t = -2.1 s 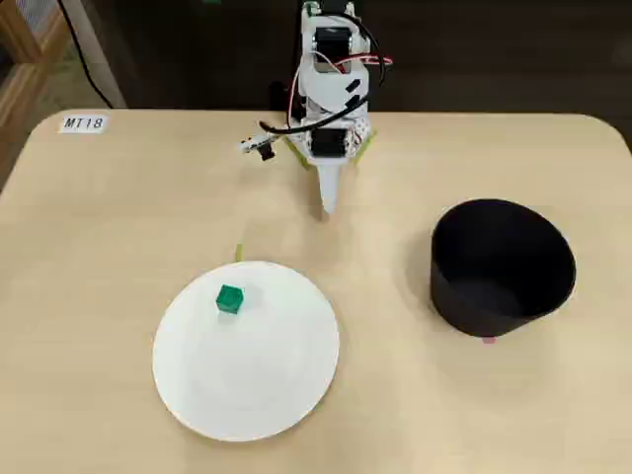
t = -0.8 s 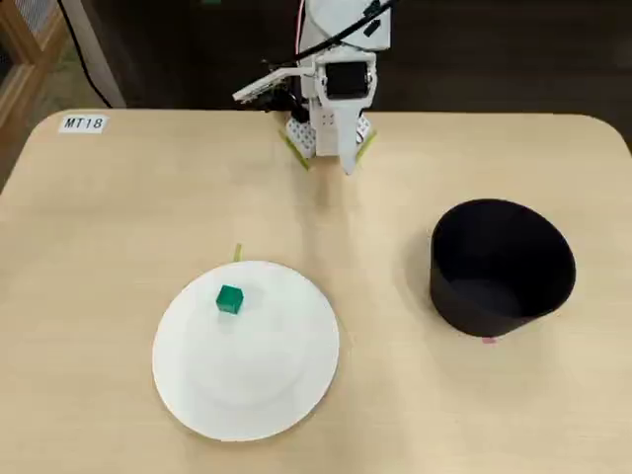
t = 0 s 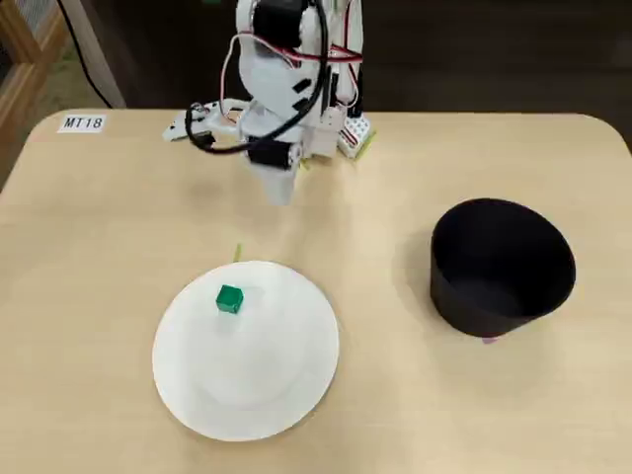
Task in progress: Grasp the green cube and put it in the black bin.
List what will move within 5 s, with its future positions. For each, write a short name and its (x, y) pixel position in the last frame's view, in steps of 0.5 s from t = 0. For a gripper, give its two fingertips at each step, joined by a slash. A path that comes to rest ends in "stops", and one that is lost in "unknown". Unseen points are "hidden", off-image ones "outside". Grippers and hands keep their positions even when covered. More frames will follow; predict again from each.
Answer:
green cube: (229, 299) (229, 299) (229, 299) (229, 299) (229, 299) (229, 299) (230, 300) (234, 296) (245, 280) (335, 243) (497, 207)
white robot gripper: (282, 204)/(284, 199) (255, 240)/(258, 235) (234, 269)/(238, 263) (229, 288)/(238, 269) (223, 307)/(238, 275) (218, 327)/(238, 281) (220, 320)/(237, 286) (225, 310)/(239, 286) (237, 292)/(246, 274) (335, 258)/(331, 239) (512, 222)/(488, 201)

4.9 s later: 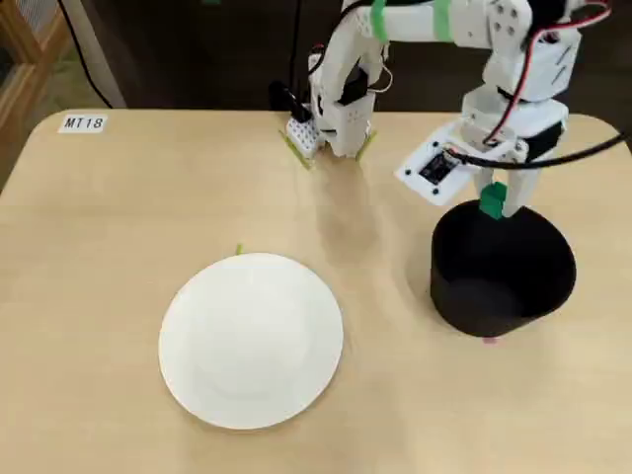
green cube: (494, 200) (509, 231) (505, 255) (504, 295) stops
white robot gripper: (509, 215)/(485, 196) (523, 247)/(500, 225) (529, 257)/(497, 234) (476, 225)/(471, 220) (374, 208)/(372, 203) (348, 212)/(347, 207) (339, 217)/(338, 212) (335, 221)/(334, 216) stops

